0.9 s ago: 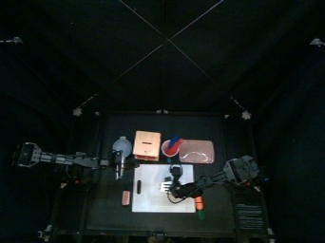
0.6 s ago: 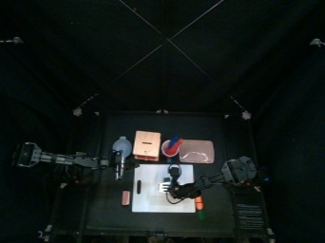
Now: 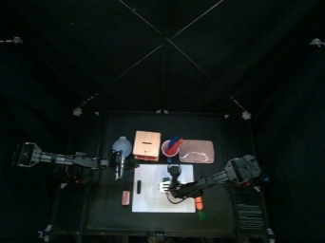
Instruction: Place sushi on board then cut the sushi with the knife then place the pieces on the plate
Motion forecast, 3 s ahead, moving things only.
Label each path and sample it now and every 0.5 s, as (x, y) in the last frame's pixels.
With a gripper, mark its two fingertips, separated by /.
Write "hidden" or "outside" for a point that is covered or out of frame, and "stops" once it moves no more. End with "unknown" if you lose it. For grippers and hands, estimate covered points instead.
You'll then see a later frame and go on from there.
robot's left gripper: (136, 165)/(136, 165) (136, 165)/(136, 165) (136, 165)/(136, 165) (136, 163)/(136, 163) (136, 160)/(136, 161) stops
robot's right gripper: (166, 183)/(176, 183) (164, 181)/(174, 178) (170, 165)/(179, 158) (182, 143)/(189, 135) (182, 139)/(187, 132) (180, 139)/(184, 132) (179, 144)/(182, 137)

